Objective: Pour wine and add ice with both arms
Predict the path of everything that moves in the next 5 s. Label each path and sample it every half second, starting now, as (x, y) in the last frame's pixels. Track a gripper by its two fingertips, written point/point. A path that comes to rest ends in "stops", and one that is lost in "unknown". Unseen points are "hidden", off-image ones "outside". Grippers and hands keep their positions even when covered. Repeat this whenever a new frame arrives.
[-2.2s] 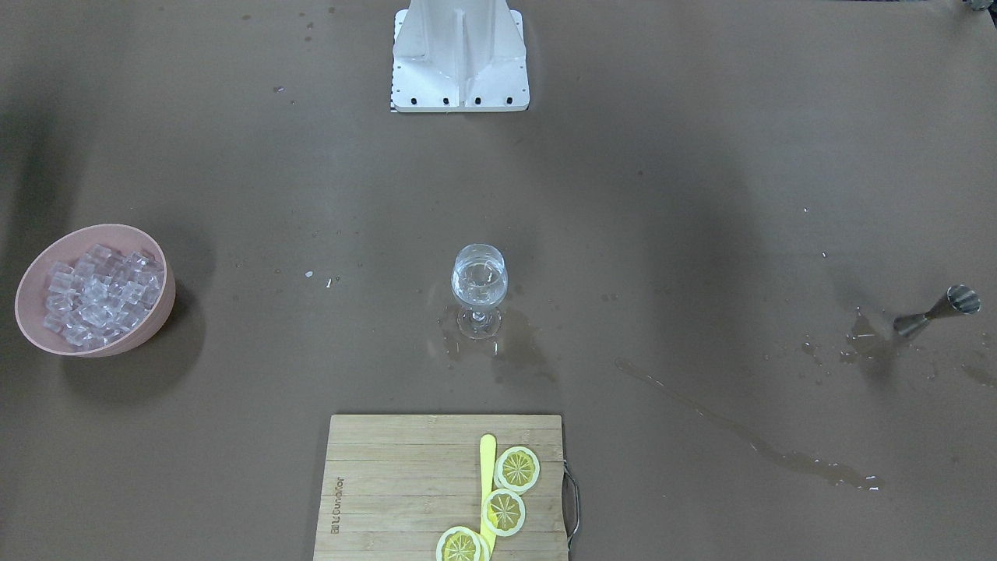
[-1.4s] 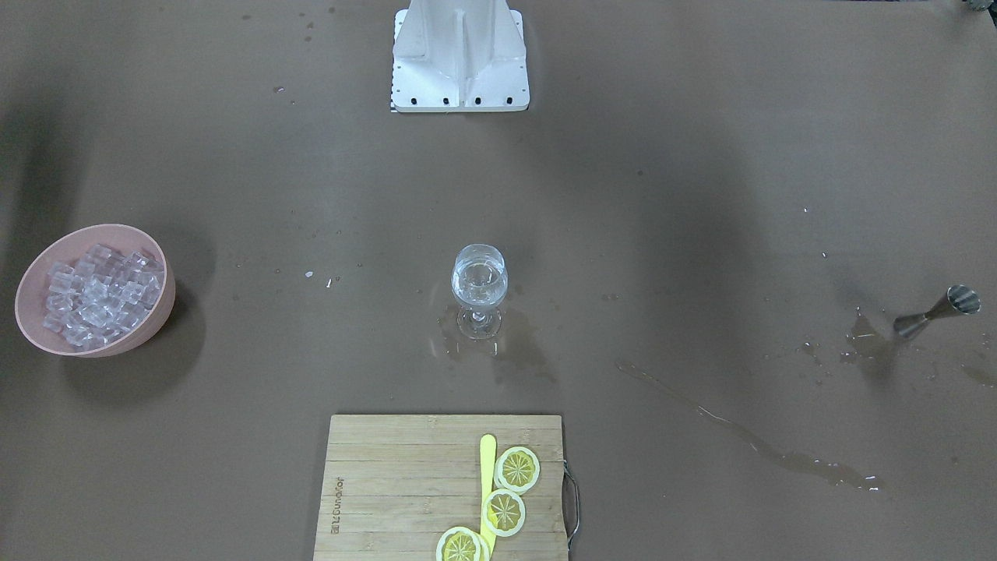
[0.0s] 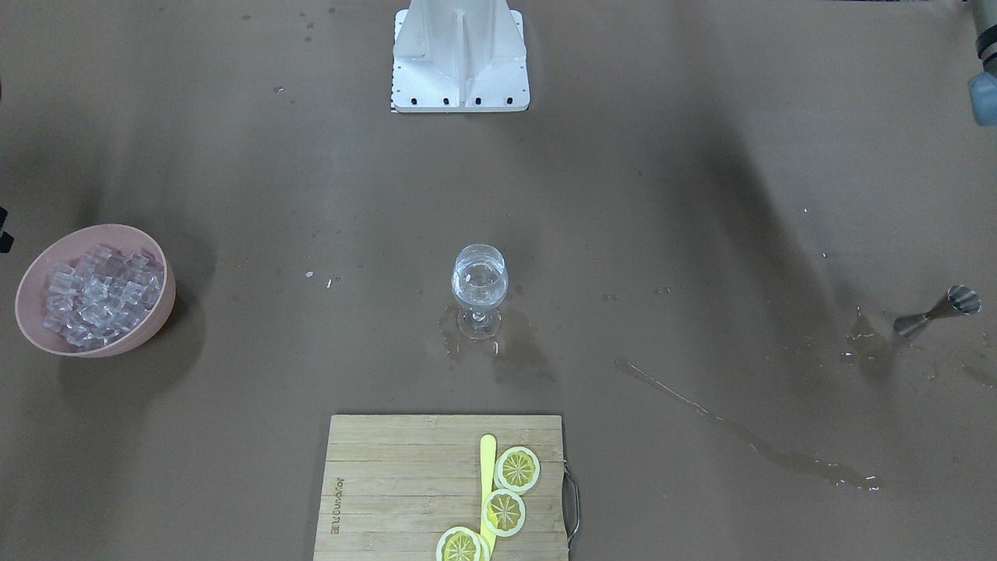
robot's left gripper: outside outside/(968, 295) (992, 307)/(932, 305) (982, 309)/(923, 307) (969, 311)/(909, 310) (956, 316)/(897, 314) (945, 323)/(891, 320) (941, 321)/(897, 319) stops
robot's right gripper: (10, 247)/outside (59, 283)/outside (75, 286)/(4, 286) (102, 292)/(34, 292) (106, 294)/(41, 295) (114, 295)/(54, 296) (126, 294)/(72, 296) (123, 295)/(79, 297) (119, 289)/(78, 291) stops

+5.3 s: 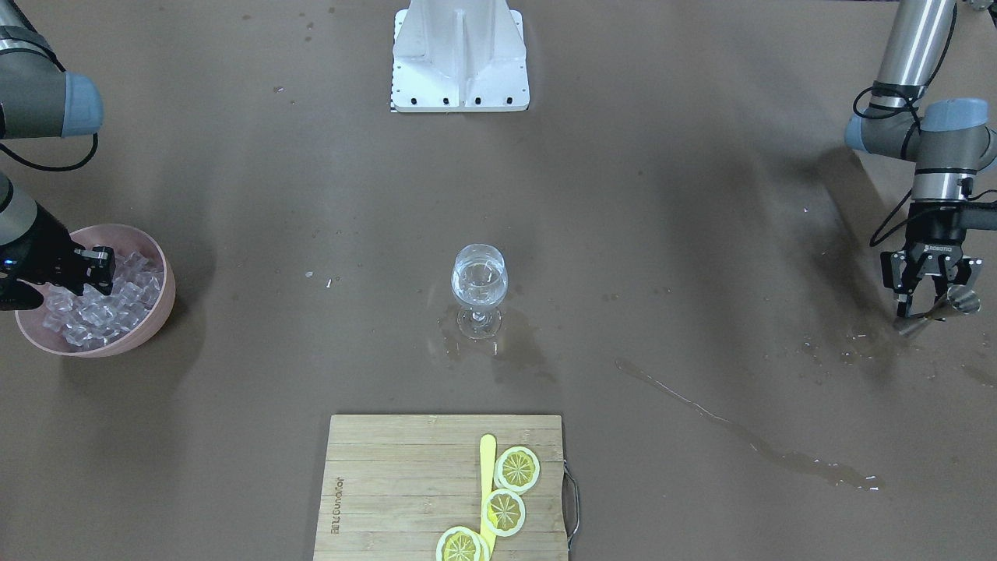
steel jigger: (939, 310) (939, 310) (939, 310) (939, 310) (939, 311) (938, 313) (938, 314) (945, 307) (951, 301) (927, 297) (840, 300)
clear ice cube: (97, 288) (97, 288) (106, 281) (131, 257) (189, 248) (265, 249) (337, 250) (380, 256) (424, 262) (457, 266) (470, 266)
robot's left gripper: (936, 320)/(903, 318) (939, 321)/(907, 319) (941, 322)/(915, 321) (942, 323)/(916, 321) (939, 323)/(919, 322) (934, 325)/(921, 324) (937, 328)/(923, 327) (968, 338)/(953, 338) (965, 328)/(947, 328) (943, 321)/(921, 321) (831, 338)/(808, 339)
robot's right gripper: (110, 290)/(85, 290) (109, 292)/(93, 292) (113, 281)/(97, 282) (131, 253)/(114, 253) (216, 241)/(199, 240) (288, 245)/(272, 243) (356, 256)/(339, 254) (424, 263)/(407, 260) (454, 271)/(437, 269) (471, 276)/(454, 274) (486, 275)/(470, 273)

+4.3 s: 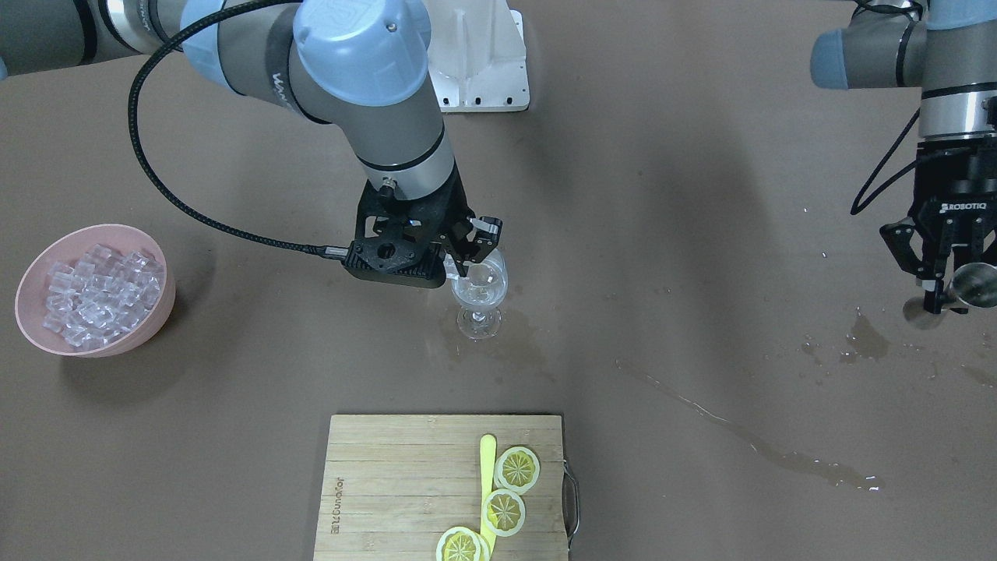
steel jigger: (955, 296) (867, 299) (779, 302) (720, 303) (693, 298) (671, 289) (649, 281) (624, 270) (595, 256) (565, 241) (540, 229)
clear ice cube: (453, 266) (466, 266) (478, 266) (484, 267) (484, 270) (482, 276) (481, 281) stops
robot's left gripper: (956, 314)/(935, 314) (871, 337)/(848, 338) (777, 333)/(756, 334) (734, 323)/(714, 324) (712, 317)/(692, 318) (695, 310)/(675, 311) (683, 305)/(665, 306) (634, 284)/(616, 286) (581, 257)/(565, 260) (571, 243)/(556, 247) (562, 246)/(548, 250)
robot's right gripper: (463, 275)/(446, 273) (483, 277)/(466, 275) (492, 270)/(476, 268) (493, 267)/(476, 265) (498, 267)/(470, 263) (483, 280)/(441, 275) (356, 315)/(300, 313) (188, 316)/(113, 318) (59, 271)/outside outside outside

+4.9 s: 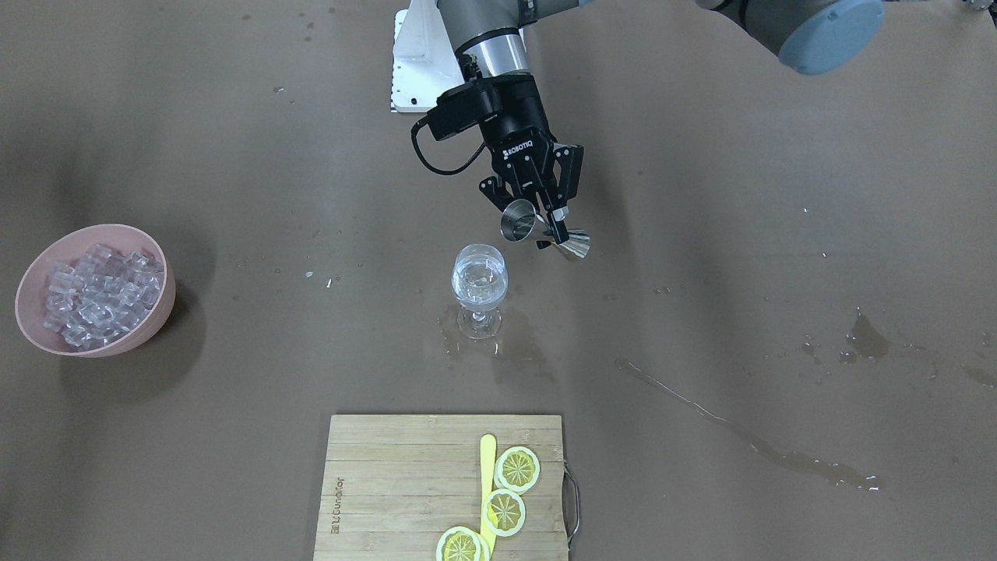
steel jigger: (541, 229) (540, 230) (539, 232) (536, 231) (532, 229) (530, 230) (532, 234) (540, 233) (562, 232) (620, 251) (759, 314)
robot's left gripper: (563, 244)/(549, 248) (559, 242)/(546, 247) (562, 244)/(550, 249) (559, 235)/(548, 241) (555, 235)/(545, 240) (549, 237)/(541, 243) (553, 239)/(546, 245) (550, 239)/(542, 245) (559, 236)/(547, 241) (630, 263)/(613, 267) (769, 324)/(749, 326)

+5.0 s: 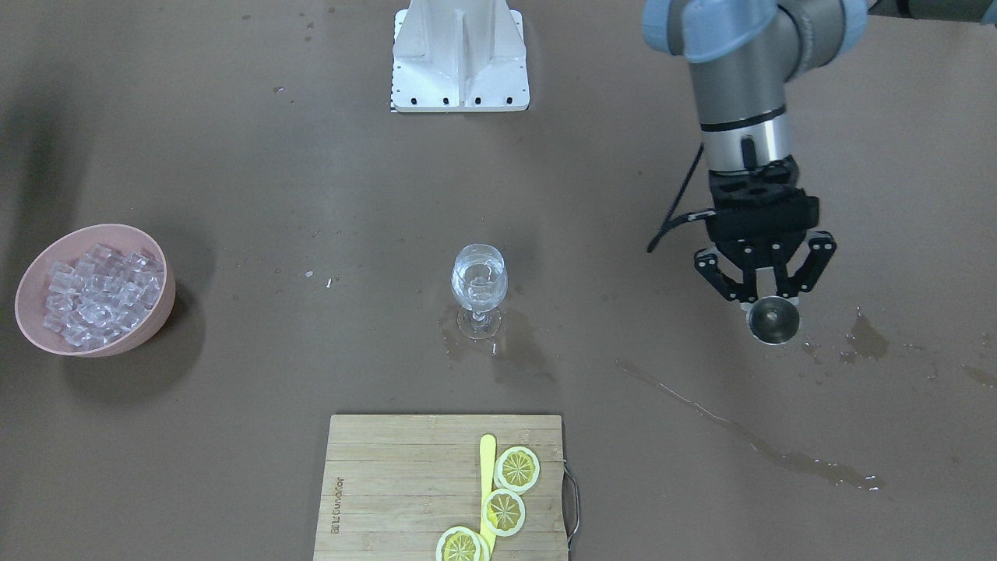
steel jigger: (771, 319) (860, 333) (924, 343) (936, 345) (948, 347) (957, 344) (965, 339) (966, 329) stops
robot's left gripper: (781, 327)/(761, 328) (876, 342)/(857, 343) (918, 350)/(901, 351) (931, 356)/(916, 356) (936, 357)/(921, 356) (957, 355)/(943, 354) (969, 349)/(954, 349) (974, 338)/(960, 338) (976, 336)/(962, 336) (983, 335)/(956, 334) (987, 327)/(949, 326)

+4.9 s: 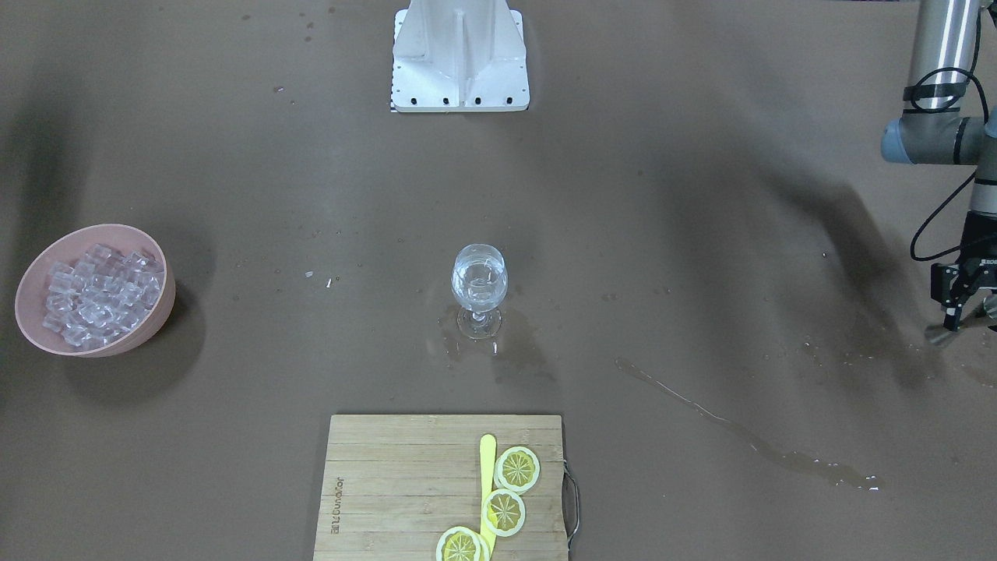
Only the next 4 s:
robot's left gripper: (989, 331)/(951, 330) (981, 282)/(935, 278) outside/(966, 225) outside outside outside outside outside outside

